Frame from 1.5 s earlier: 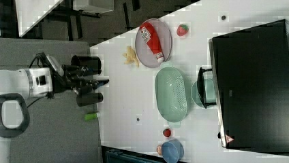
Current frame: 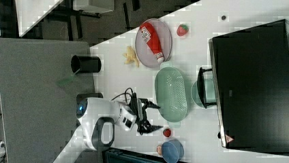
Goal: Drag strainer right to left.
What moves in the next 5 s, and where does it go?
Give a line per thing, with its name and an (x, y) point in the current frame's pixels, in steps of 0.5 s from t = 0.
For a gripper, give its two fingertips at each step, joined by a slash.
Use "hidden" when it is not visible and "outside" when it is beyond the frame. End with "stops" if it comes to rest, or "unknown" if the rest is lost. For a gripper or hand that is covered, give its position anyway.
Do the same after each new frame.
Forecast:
green oval strainer: (171, 95) (171, 95) (170, 95) (166, 95) (160, 95) (150, 98) (142, 98) (135, 98) (127, 100) (122, 100) (119, 100)
black robot gripper: (160, 108)/(163, 127) (164, 92)/(167, 110) (166, 86)/(169, 104) (164, 87)/(167, 104) (155, 86)/(158, 102) (148, 90)/(151, 105) (141, 89)/(143, 105) (133, 90)/(135, 106) (126, 92)/(128, 107) (121, 92)/(124, 107) (120, 93)/(121, 107)

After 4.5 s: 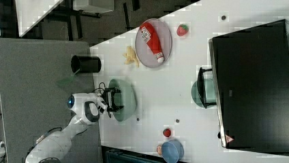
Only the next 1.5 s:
black robot gripper: (121, 92)/(124, 107) (120, 93)/(121, 107) (107, 88)/(108, 104) (98, 84)/(97, 102)

